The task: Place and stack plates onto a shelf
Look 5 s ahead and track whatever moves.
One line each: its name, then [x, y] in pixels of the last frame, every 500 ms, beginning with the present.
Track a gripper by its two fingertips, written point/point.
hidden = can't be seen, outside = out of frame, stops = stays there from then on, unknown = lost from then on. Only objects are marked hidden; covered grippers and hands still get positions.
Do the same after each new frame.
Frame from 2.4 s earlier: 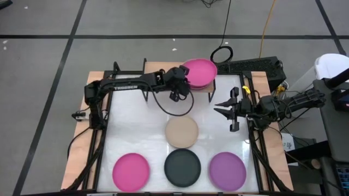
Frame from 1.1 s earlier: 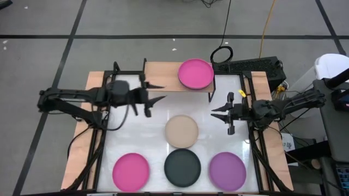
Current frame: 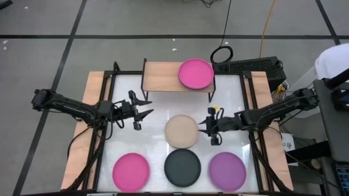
beige plate: [182, 131] [182, 131] [182, 131] [182, 131] [182, 131] [182, 130] [183, 135] [178, 117] [165, 78] [162, 72] [162, 71]
robot's left gripper: [153, 102]/[154, 109] [150, 103]/[152, 110] [150, 103]/[152, 110] [142, 101]/[144, 108] [141, 108]/[141, 116] stops
robot's right gripper: [198, 129]/[198, 124] [199, 135]/[198, 130] [194, 128]/[195, 123] [195, 124]/[197, 120] [195, 123]/[197, 119] [194, 125]/[196, 122] [192, 123]/[192, 123] [186, 105]/[186, 105] [179, 63]/[179, 63] [175, 62]/[175, 62] [176, 59]/[176, 59]

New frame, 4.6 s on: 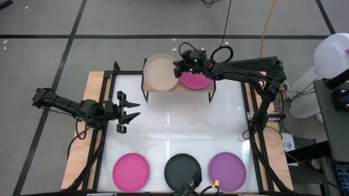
pink plate: [131, 172] [131, 172] [131, 172] [131, 172] [131, 172] [131, 172] [131, 172] [135, 167] [149, 134] [163, 72] [164, 67]
robot's left gripper: [140, 105]/[140, 113] [140, 105]/[140, 113] [140, 105]/[140, 113] [141, 106]/[141, 113] [153, 117]/[153, 124] [148, 142]/[146, 148] [142, 153]/[140, 159] [140, 156]/[140, 157] [147, 121]/[147, 121] [149, 60]/[149, 60] [150, 59]/[150, 59]
robot's right gripper: [175, 62]/[175, 62] [176, 60]/[176, 60] [176, 60]/[177, 59] [175, 60]/[177, 58] [182, 89]/[182, 85] [198, 124]/[197, 120] stops

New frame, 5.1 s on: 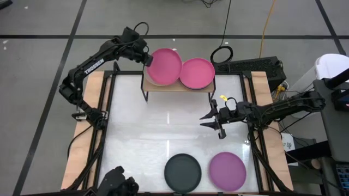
pink plate: [164, 66] [161, 71] stops
robot's left gripper: [151, 60]/[151, 60] [147, 61]/[150, 62] [143, 58]/[146, 61] [146, 71]/[148, 76] [152, 92]/[152, 98] [152, 102]/[153, 108] [152, 103]/[153, 108] [153, 104]/[154, 109] stops
robot's right gripper: [200, 124]/[199, 120] [199, 119]/[198, 115] [199, 119]/[198, 115] [199, 122]/[198, 118] [201, 130]/[200, 126] [208, 141]/[208, 137] [217, 149]/[217, 145] [221, 154]/[220, 150] stops

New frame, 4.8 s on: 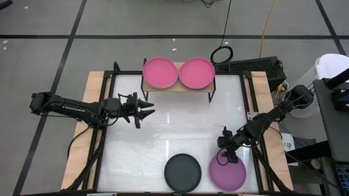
purple plate: [227, 171] [226, 168] [219, 164] [199, 143] [176, 89] [165, 68] [163, 70] [161, 72] stops
robot's left gripper: [155, 105]/[155, 110] [154, 104]/[155, 110] [154, 104]/[155, 110] [154, 101]/[155, 107] [146, 97]/[147, 104] [147, 99]/[148, 106] [147, 100]/[148, 106] [156, 115]/[156, 121] [170, 135]/[171, 141] [174, 149]/[175, 154] [171, 154]/[172, 160]
robot's right gripper: [222, 156]/[221, 149] [222, 153]/[222, 151] [218, 147]/[218, 147] [203, 124]/[203, 124] [189, 67]/[189, 67] [175, 58]/[175, 58] [174, 59]/[175, 58] [181, 66]/[182, 61] [200, 92]/[200, 85] [207, 119]/[206, 111] [213, 119]/[213, 112]

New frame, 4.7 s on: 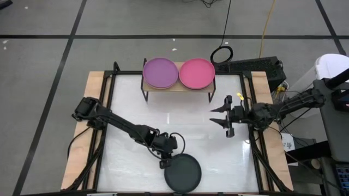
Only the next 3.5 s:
dark green plate: [183, 173] [177, 173] [173, 164] [169, 117] [161, 69] stops
robot's left gripper: [173, 152]/[174, 158] [171, 153]/[172, 159] [172, 152]/[172, 152] [162, 94]/[162, 94] [147, 58]/[147, 58] [147, 59]/[149, 60] [149, 59]/[150, 62] [133, 83]/[133, 86]
robot's right gripper: [210, 119]/[210, 112] [213, 119]/[213, 112] [213, 119]/[213, 112] [213, 119]/[213, 113] [213, 119]/[213, 112] [213, 120]/[212, 113] [217, 113]/[217, 106] [229, 108]/[230, 102]

